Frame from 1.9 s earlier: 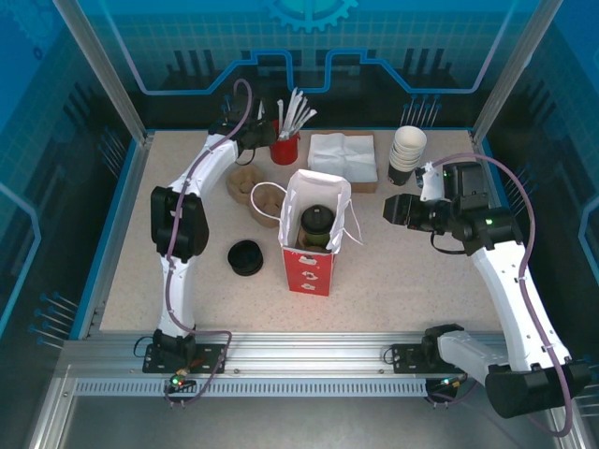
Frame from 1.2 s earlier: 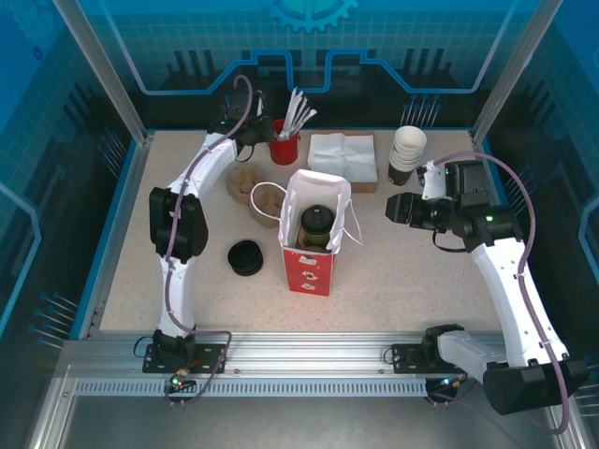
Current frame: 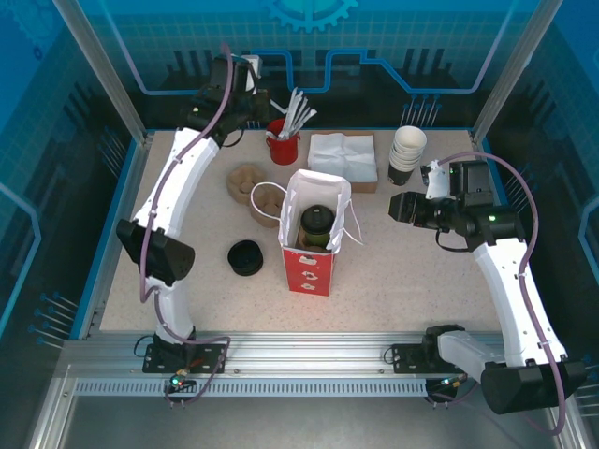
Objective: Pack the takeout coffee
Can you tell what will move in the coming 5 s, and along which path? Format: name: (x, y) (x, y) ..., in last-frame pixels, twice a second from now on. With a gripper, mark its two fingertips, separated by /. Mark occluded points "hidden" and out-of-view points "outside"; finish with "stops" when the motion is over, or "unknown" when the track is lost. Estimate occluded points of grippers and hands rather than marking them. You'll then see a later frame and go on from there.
white paper-wrapped straw: (284, 112) (280, 111) (293, 178) (297, 230) (300, 238) (302, 242) hidden hidden hidden hidden hidden
robot's left gripper: (262, 101)/(263, 101) (266, 114)/(266, 114) (281, 177)/(281, 177) (286, 219)/(286, 219) (289, 225)/(294, 229) (281, 218)/(294, 229) (263, 201)/(286, 220) (245, 194)/(276, 214) (240, 192)/(273, 211) stops
robot's right gripper: (390, 206)/(406, 209) (386, 200)/(401, 204) (380, 174)/(394, 178) (349, 160)/(365, 162) (341, 158)/(357, 160) (337, 158)/(353, 159) (335, 154)/(351, 154) (332, 155)/(348, 153) (331, 158)/(348, 156) (335, 161)/(349, 160) (338, 161)/(346, 160)

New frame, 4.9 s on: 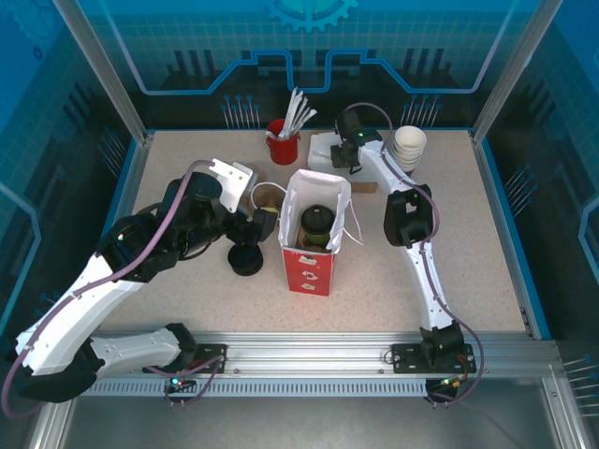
white paper napkin: (342, 156) (343, 151) (343, 131) (341, 108) (331, 96) (316, 139) (305, 175) (307, 186) (308, 197) (310, 208) (313, 210)
robot's left gripper: (239, 192)/(273, 211) (240, 194)/(273, 212) (239, 194)/(274, 213) (242, 193)/(276, 212) (244, 193)/(277, 204) (259, 195)/(288, 199) (275, 196)/(296, 199) (280, 203)/(293, 203) (285, 204)/(290, 204) stops
robot's right gripper: (337, 162)/(346, 160) (340, 154)/(344, 154) (343, 138)/(344, 138) (348, 101)/(348, 101) (340, 99)/(341, 99) (327, 140)/(328, 140) (315, 171)/(315, 171) (316, 189)/(317, 189) (316, 201)/(317, 201) (323, 209)/(323, 209) (328, 211)/(329, 211)

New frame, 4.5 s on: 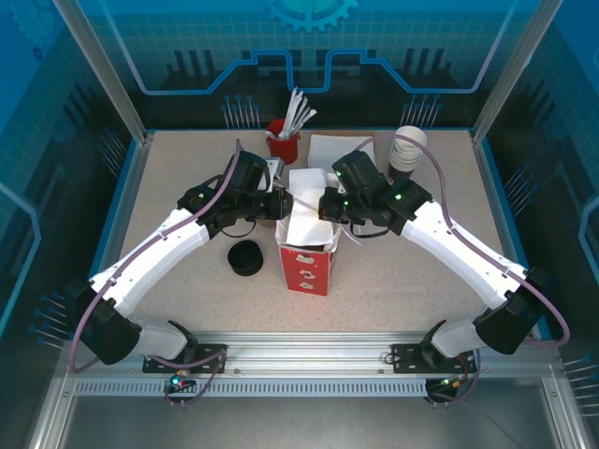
white paper napkin: (310, 208) (313, 210) (315, 213) (318, 216) (317, 218) (317, 219) stops
robot's left gripper: (288, 204)/(291, 204) (288, 204)/(291, 204) (288, 204)/(290, 204) (288, 204)/(290, 204) (288, 204)/(290, 204) (287, 204)/(290, 204) (287, 204)/(290, 204) (286, 205)/(296, 205) (285, 200)/(298, 199) (262, 179)/(283, 180) (186, 180)/(224, 174)
robot's right gripper: (323, 209)/(324, 209) (328, 211)/(329, 211) (335, 215)/(335, 215) (335, 218)/(336, 218) (322, 211)/(333, 211) (319, 201)/(330, 201) (318, 208)/(324, 207) (320, 208)/(326, 208) (311, 191)/(319, 191) (337, 165)/(349, 165) (401, 185)/(435, 190)

